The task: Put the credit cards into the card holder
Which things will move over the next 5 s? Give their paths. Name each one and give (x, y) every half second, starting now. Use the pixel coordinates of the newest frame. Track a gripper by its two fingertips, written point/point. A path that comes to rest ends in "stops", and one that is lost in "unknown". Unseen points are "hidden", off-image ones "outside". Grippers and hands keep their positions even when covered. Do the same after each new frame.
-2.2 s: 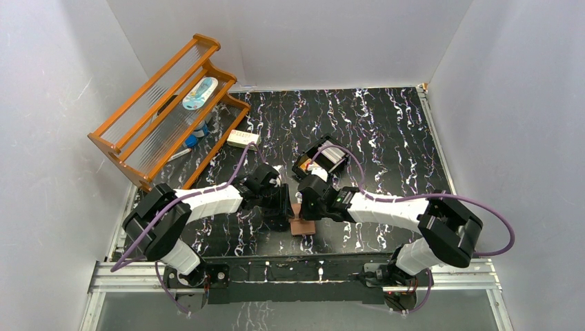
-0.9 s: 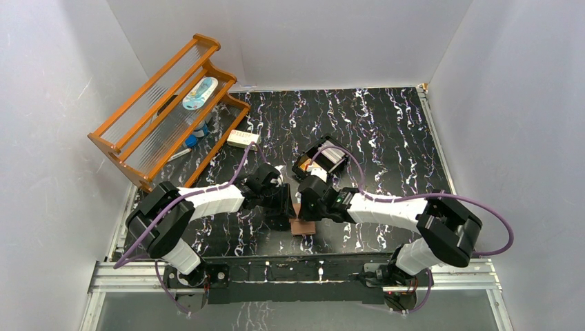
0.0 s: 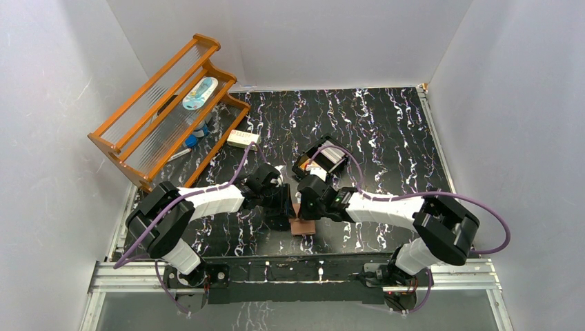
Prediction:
brown leather card holder: (303, 219) (303, 219) (303, 219) (303, 219) (303, 219) (303, 222) (305, 227) (307, 230) stops
robot's right gripper: (300, 215)/(300, 215) (301, 216)/(301, 216) (301, 217)/(301, 217) (302, 216)/(302, 216) (302, 216)/(302, 216) (301, 217)/(301, 217) (308, 225)/(309, 224) (308, 229)/(310, 228) (299, 222)/(305, 221) (299, 225)/(303, 225) (300, 227)/(300, 227)

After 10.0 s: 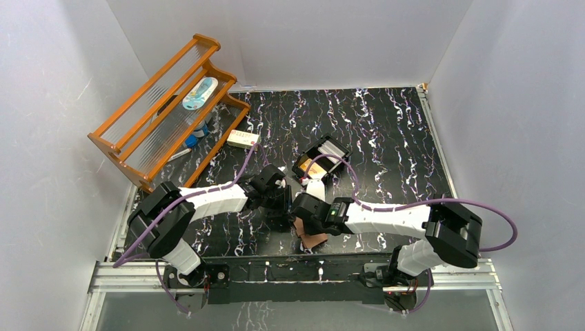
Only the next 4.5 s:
robot's left gripper: (287, 217)/(294, 217) (301, 216)/(302, 215) (299, 220)/(301, 220) (299, 220)/(301, 220) (299, 220)/(301, 219) (299, 220)/(302, 220) (299, 219)/(302, 219) (299, 219)/(301, 219) (292, 211)/(298, 211) (265, 168)/(290, 169)
robot's right gripper: (308, 227)/(308, 227) (308, 227)/(308, 227) (307, 227)/(307, 227) (310, 228)/(310, 228) (310, 228)/(310, 228) (310, 227)/(310, 227) (309, 227)/(309, 227) (308, 224)/(308, 224) (304, 215)/(319, 212) (322, 191)/(348, 188)

